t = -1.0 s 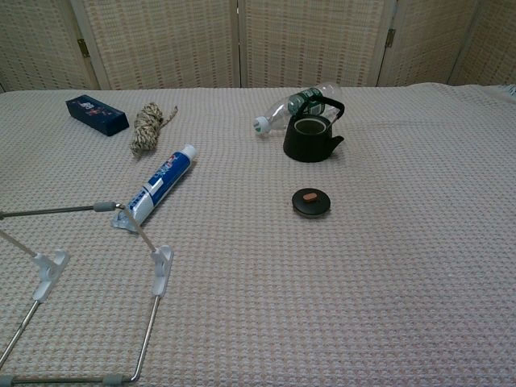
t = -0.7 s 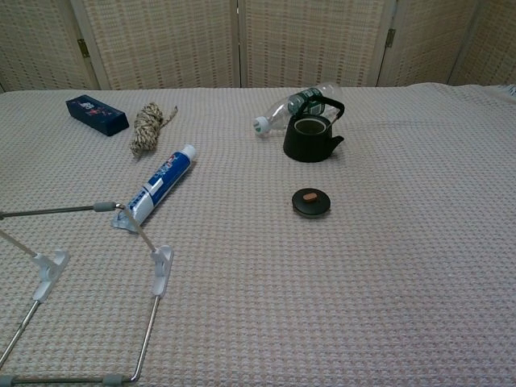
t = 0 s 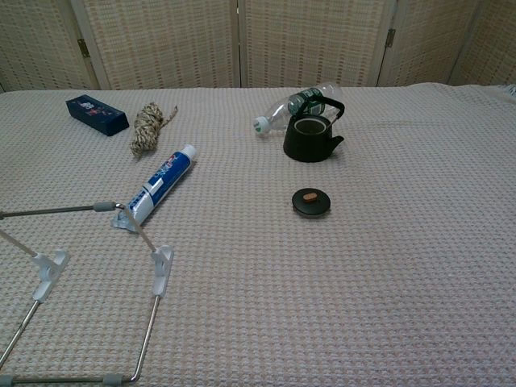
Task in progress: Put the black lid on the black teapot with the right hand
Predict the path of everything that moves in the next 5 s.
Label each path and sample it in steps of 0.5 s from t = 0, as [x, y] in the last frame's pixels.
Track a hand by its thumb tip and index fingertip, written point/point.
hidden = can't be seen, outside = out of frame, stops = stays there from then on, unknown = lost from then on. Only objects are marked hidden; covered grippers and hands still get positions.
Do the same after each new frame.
black teapot lid: [311, 202] [311, 202] [311, 202] [311, 202] [311, 202] [311, 202] [309, 188] [322, 140] [327, 114] [318, 113] [310, 117]
right robot hand: outside [460, 180]/[410, 110] [373, 195]/[331, 148] [346, 213]/[300, 168] [328, 223]/[290, 187] [320, 218]/[292, 193] [317, 203]/[293, 179] [327, 156]/[307, 131] [329, 128]/[313, 104] [320, 127]/[305, 105] [314, 127]/[295, 105]

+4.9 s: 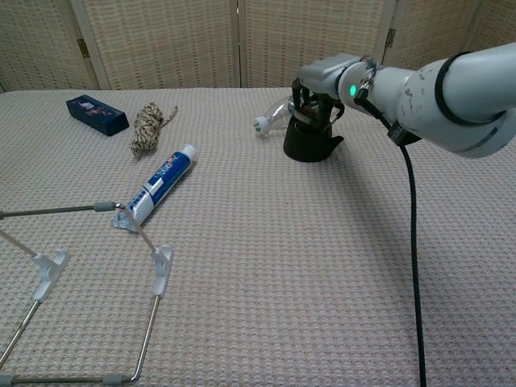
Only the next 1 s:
black teapot lid: [310, 114] [310, 125] [310, 125]
right robot hand: [313, 127]/[297, 108] [318, 127]/[290, 93] [370, 112]/[343, 79]

